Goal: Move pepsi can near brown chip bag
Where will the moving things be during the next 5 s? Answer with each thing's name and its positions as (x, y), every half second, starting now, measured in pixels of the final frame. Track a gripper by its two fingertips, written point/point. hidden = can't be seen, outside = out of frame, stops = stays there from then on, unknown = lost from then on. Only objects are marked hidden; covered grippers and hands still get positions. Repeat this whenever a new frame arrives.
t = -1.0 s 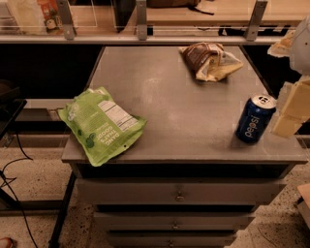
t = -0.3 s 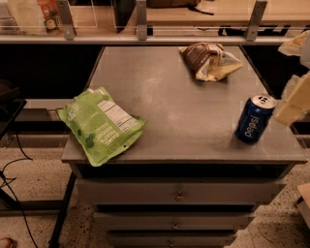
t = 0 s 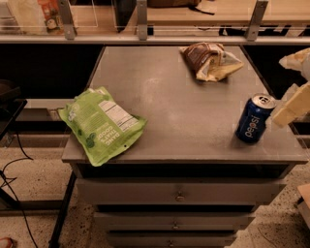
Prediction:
blue pepsi can: (256, 119) (256, 119) (256, 119) (256, 119) (256, 119) (256, 119) (256, 119) (253, 116) (248, 114) (248, 105) (249, 93)
robot gripper: (270, 125)/(280, 62) (273, 128)/(281, 72) (276, 132)/(286, 77) (278, 137)/(283, 81) (274, 140)/(278, 86) (266, 141)/(270, 91) (259, 142)/(263, 96) (246, 132)/(254, 104) (240, 127)/(248, 105) (239, 119)/(248, 96) (240, 106)/(250, 85)

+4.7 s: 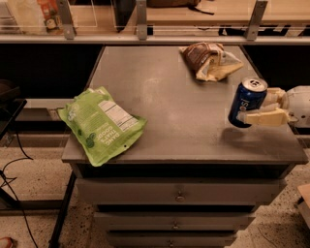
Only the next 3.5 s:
blue pepsi can: (248, 102) (250, 88) (250, 81) (248, 78) (247, 76) stops
robot gripper: (239, 116)/(248, 93) (241, 101)/(251, 80) (240, 94)/(250, 74) (238, 90)/(248, 73) (236, 86)/(245, 71) (234, 88)/(247, 69) (233, 95)/(254, 59) (248, 90)/(277, 56)

